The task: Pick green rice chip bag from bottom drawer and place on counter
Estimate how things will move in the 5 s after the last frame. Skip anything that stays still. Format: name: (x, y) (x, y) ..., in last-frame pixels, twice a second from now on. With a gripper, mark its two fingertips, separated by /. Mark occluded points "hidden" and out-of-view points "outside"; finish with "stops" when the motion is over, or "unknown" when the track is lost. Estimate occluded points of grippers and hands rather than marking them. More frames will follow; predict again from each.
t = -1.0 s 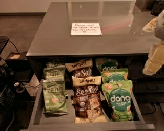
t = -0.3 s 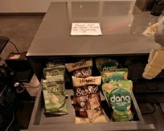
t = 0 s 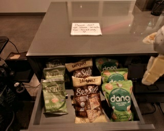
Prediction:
green Dang rice chip bag: (119, 100) (119, 100) (119, 100) (119, 100) (119, 100) (119, 100) (119, 100) (118, 100) (118, 101) (116, 102) (115, 103)
robot gripper: (143, 83)/(143, 41) (138, 92)/(138, 53) (133, 97)/(134, 62) (130, 100)/(130, 67) (127, 102)/(127, 71) (126, 103)/(126, 73) (125, 104)/(125, 75) (124, 105)/(124, 77) (124, 105)/(124, 80) (122, 99)/(123, 84) (120, 94)/(122, 87)

